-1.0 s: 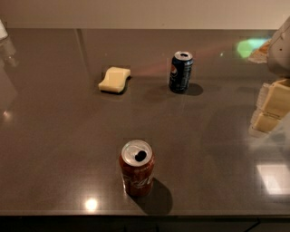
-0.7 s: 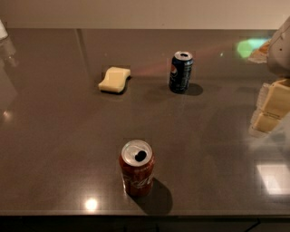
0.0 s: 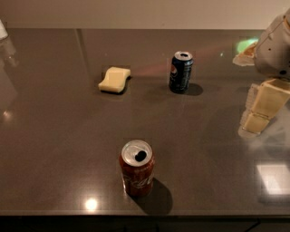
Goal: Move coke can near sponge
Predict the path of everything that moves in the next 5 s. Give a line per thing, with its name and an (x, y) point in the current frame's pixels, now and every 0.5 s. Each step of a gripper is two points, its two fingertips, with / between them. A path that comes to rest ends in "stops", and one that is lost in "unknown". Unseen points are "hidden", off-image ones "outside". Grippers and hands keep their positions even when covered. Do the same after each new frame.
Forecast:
red coke can: (137, 169) (137, 169) (137, 169) (137, 169) (137, 169) (137, 169) (136, 167) (136, 162) (137, 150) (139, 129) (135, 116)
robot gripper: (233, 62)/(244, 135) (208, 71)/(221, 149) (185, 83)/(199, 165) (165, 96)/(178, 183) (144, 109)/(157, 200) (136, 114)/(151, 206) (129, 128)/(139, 194) (125, 137)/(129, 175) (126, 126)/(128, 160) (131, 106)/(129, 136) (128, 94)/(125, 121)

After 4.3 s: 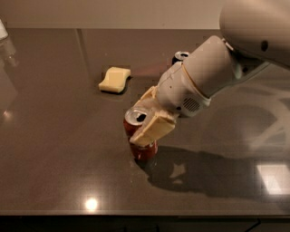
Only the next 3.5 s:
red coke can: (140, 134) (136, 121) (132, 108) (128, 97) (126, 89) (128, 84) (130, 82) (130, 82)
robot gripper: (132, 110)/(131, 141) (129, 98)/(126, 126) (126, 87)/(122, 111) (122, 77)/(117, 98) (119, 70)/(115, 91) (122, 65)/(117, 85) (124, 64)/(118, 82) (124, 63)/(119, 82)

